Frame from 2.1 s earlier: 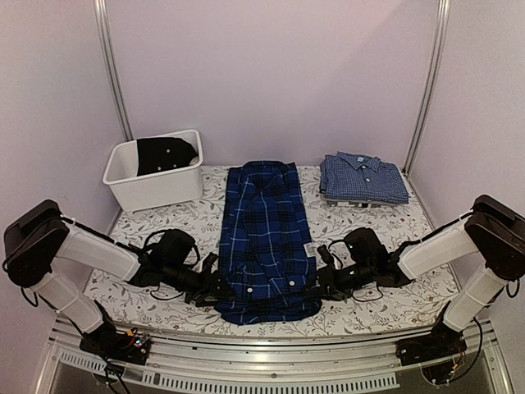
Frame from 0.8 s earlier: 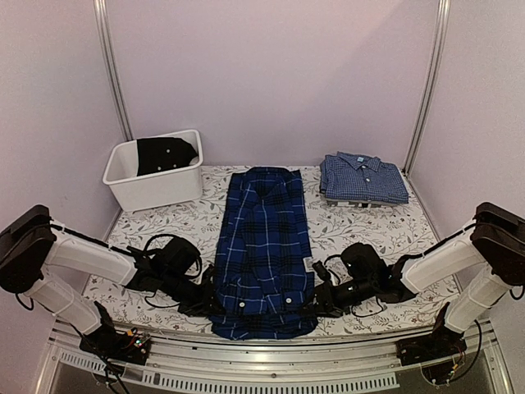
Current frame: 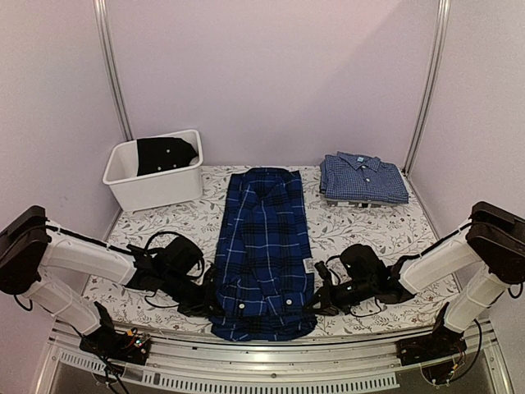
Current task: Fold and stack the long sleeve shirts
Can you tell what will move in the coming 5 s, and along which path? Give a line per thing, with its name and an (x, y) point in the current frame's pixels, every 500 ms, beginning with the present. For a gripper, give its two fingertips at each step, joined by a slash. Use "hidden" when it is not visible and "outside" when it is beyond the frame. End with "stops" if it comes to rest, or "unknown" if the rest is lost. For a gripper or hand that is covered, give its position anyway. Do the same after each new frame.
dark blue plaid shirt: (264, 258) (263, 237) (262, 209) (262, 218) (263, 248) (262, 245) stops
robot's left gripper: (223, 315)/(224, 315) (230, 267)/(231, 267) (235, 218)/(235, 217) (237, 236)/(237, 236) (229, 270)/(230, 270) (226, 262)/(226, 262) (228, 257)/(229, 257) (226, 254)/(234, 251) (206, 230)/(229, 222) (220, 253)/(226, 252) (230, 269)/(235, 268)
robot's right gripper: (304, 310)/(304, 310) (291, 271)/(291, 271) (288, 223)/(288, 223) (290, 237)/(290, 237) (303, 269)/(303, 269) (301, 254)/(301, 254) (302, 254)/(302, 254) (301, 252)/(305, 255) (301, 233)/(319, 241) (273, 257)/(282, 255) (273, 260)/(277, 259)

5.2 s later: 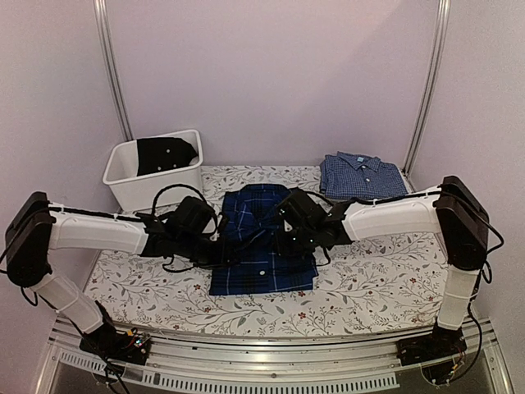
robot's left gripper: (235, 263)/(240, 262) (241, 250)/(246, 250) (240, 247)/(245, 246) (239, 244)/(245, 243) (234, 228)/(241, 227) (224, 240)/(232, 239) (223, 242)/(231, 241) (222, 242)/(229, 241) (221, 252)/(227, 251) (224, 256)/(229, 255) (219, 268)/(225, 267)
robot's right gripper: (275, 248)/(282, 247) (277, 230)/(289, 229) (293, 276)/(306, 274) (302, 286)/(315, 285) (283, 243)/(286, 243) (277, 248)/(277, 248) (271, 231)/(272, 232) (265, 232)/(272, 234) (276, 214)/(284, 216) (253, 233)/(261, 234) (265, 237)/(272, 239)

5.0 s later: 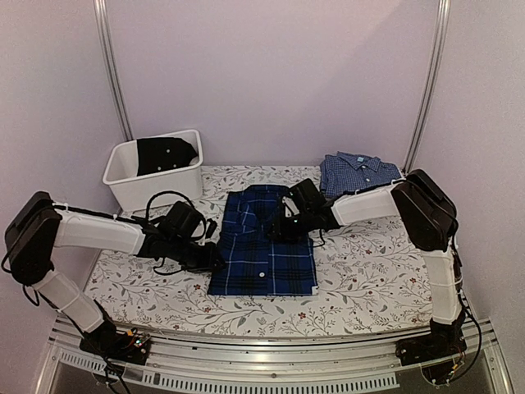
robot's left gripper: (220, 267)/(225, 266) (219, 269)/(225, 269) (224, 280)/(229, 280) (223, 287)/(228, 286) (223, 287)/(228, 286) (218, 286)/(224, 286) (203, 294)/(210, 293) (207, 293)/(215, 292) (210, 293)/(216, 292) (213, 294)/(213, 294) (213, 295)/(213, 295)
robot's right gripper: (265, 237)/(272, 239) (264, 228)/(273, 229) (259, 286)/(269, 283) (273, 294)/(282, 292) (300, 301)/(310, 301) (311, 293)/(321, 294) (314, 295)/(323, 297) (314, 296)/(322, 297) (311, 294)/(318, 295) (313, 296)/(317, 297) (317, 297)/(317, 297)

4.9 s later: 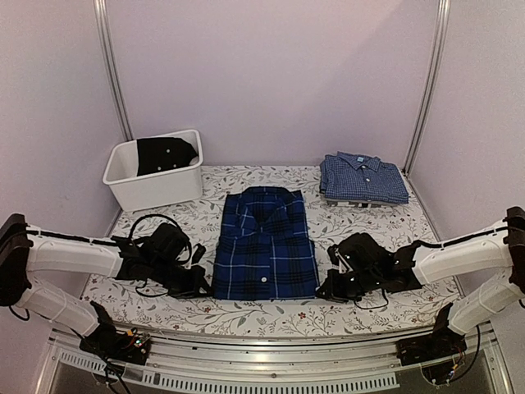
dark blue plaid shirt: (265, 246) (261, 245) (264, 231) (270, 248) (272, 252) (273, 255) stops
robot's left gripper: (213, 294)/(213, 294) (211, 265)/(211, 265) (221, 214)/(221, 214) (227, 240)/(227, 240) (225, 238)/(226, 238) (223, 233)/(224, 233) (219, 217)/(228, 214) (247, 254)/(249, 253) (252, 261)/(253, 261) (249, 247)/(250, 247) (241, 241)/(243, 241)
robot's right gripper: (317, 295)/(317, 295) (309, 260)/(309, 260) (297, 196)/(297, 196) (304, 235)/(304, 235) (314, 231)/(314, 231) (315, 226)/(315, 226) (309, 216)/(323, 220) (268, 229)/(282, 229) (274, 228)/(287, 228) (272, 225)/(286, 224) (275, 260)/(289, 258)

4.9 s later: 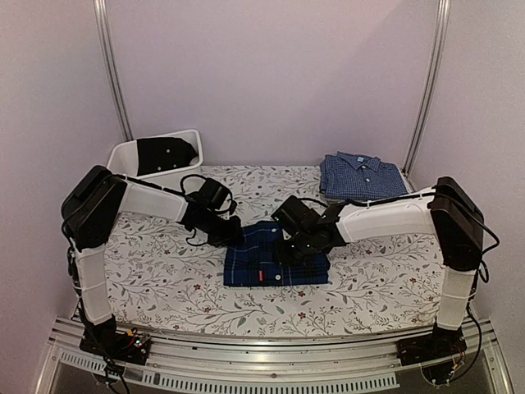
dark blue plaid shirt: (276, 255) (276, 255) (276, 255) (276, 255) (276, 255) (276, 255) (276, 255) (271, 256) (255, 260) (246, 257) (237, 247)
robot's left gripper: (241, 242)/(243, 241) (241, 240)/(242, 240) (241, 239)/(244, 238) (228, 224)/(239, 221) (218, 258)/(230, 254) (220, 264)/(232, 260) (228, 262)/(236, 259) (231, 262)/(231, 262) (210, 262)/(211, 262) (205, 252)/(205, 252) (203, 230)/(203, 230)
robot's right gripper: (274, 258)/(288, 256) (285, 264)/(300, 262) (305, 282)/(318, 282) (308, 259)/(323, 259) (308, 248)/(322, 249) (269, 244)/(282, 243) (274, 254)/(286, 252) (277, 250)/(290, 248) (296, 255)/(309, 253) (294, 260)/(302, 260) (275, 262)/(281, 261)

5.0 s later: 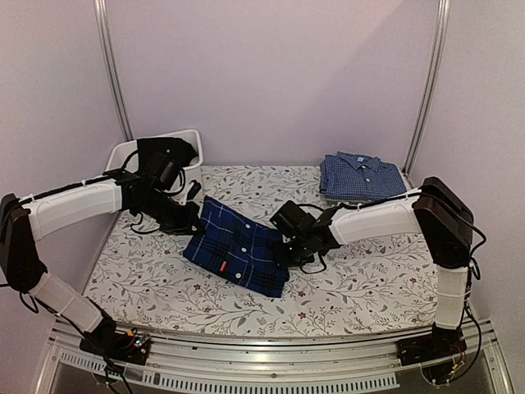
dark blue plaid shirt: (238, 249) (220, 219) (220, 217) (228, 222) (238, 228) (252, 247) (252, 247) (252, 247) (251, 246) (252, 243) (265, 268)
robot's left gripper: (203, 232)/(203, 232) (217, 189)/(217, 189) (234, 192)/(235, 191) (247, 197)/(247, 197) (263, 208)/(264, 208) (280, 215)/(299, 213) (200, 233)/(219, 228) (199, 249)/(219, 243) (215, 254)/(220, 251) (220, 240)/(222, 239) (210, 257)/(223, 252)
robot's right gripper: (277, 262)/(283, 261) (234, 255)/(240, 255) (212, 255)/(220, 256) (223, 259)/(228, 260) (267, 253)/(276, 256) (305, 231)/(322, 236) (288, 236)/(306, 238) (283, 239)/(302, 239) (284, 242)/(291, 242) (291, 237)/(291, 237) (309, 258)/(322, 258)

